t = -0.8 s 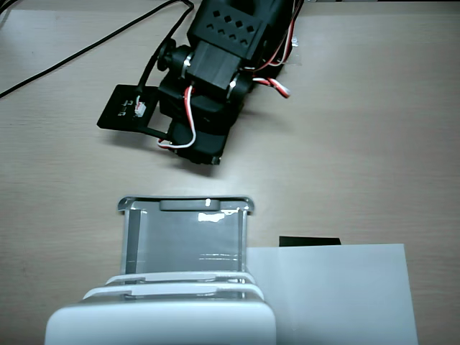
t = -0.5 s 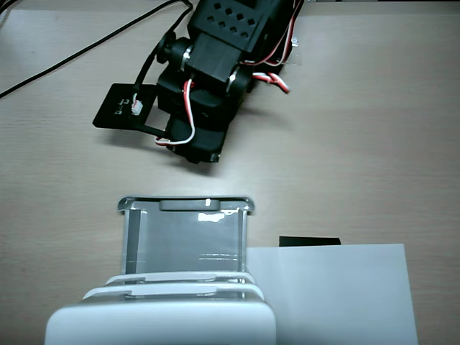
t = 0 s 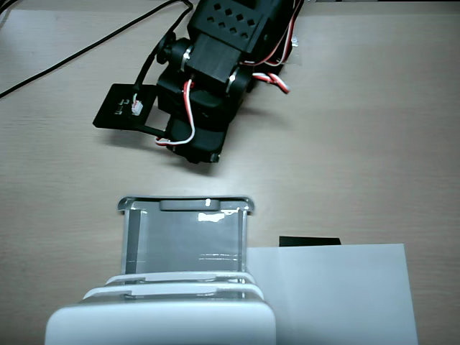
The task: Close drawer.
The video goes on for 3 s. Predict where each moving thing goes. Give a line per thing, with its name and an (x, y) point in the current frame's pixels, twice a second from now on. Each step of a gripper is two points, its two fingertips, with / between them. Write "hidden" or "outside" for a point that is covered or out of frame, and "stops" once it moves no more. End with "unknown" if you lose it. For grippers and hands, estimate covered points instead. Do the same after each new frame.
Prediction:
clear gray plastic drawer: (185, 254) (185, 254) (185, 254) (183, 267) (182, 302) (183, 322) (183, 323)
gripper: (195, 159)/(195, 159) (196, 160)/(196, 160) (189, 169)/(189, 169) (187, 192)/(187, 192) (175, 240)/(175, 240) (181, 262)/(181, 262) (168, 218)/(168, 218)

